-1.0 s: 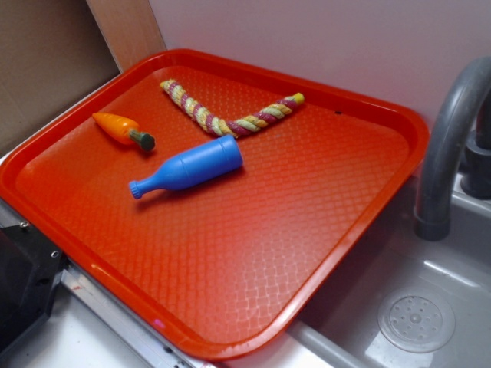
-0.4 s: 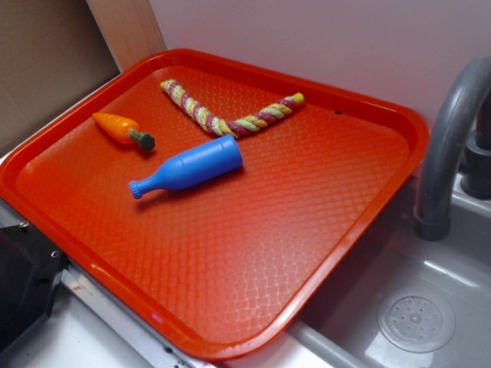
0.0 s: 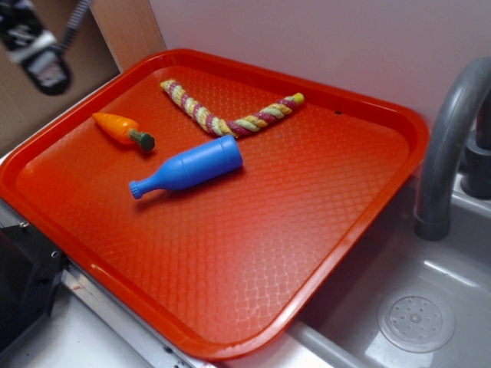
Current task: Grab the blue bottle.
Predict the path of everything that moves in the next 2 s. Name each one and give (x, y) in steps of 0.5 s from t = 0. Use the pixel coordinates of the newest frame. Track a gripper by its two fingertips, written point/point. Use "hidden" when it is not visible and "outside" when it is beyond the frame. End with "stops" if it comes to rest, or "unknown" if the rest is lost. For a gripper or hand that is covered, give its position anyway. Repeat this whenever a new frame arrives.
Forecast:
black robot gripper: (55, 89)/(29, 29) (143, 138)/(118, 73) (188, 176)/(165, 109) (195, 190)/(174, 125) (199, 201)/(181, 139)

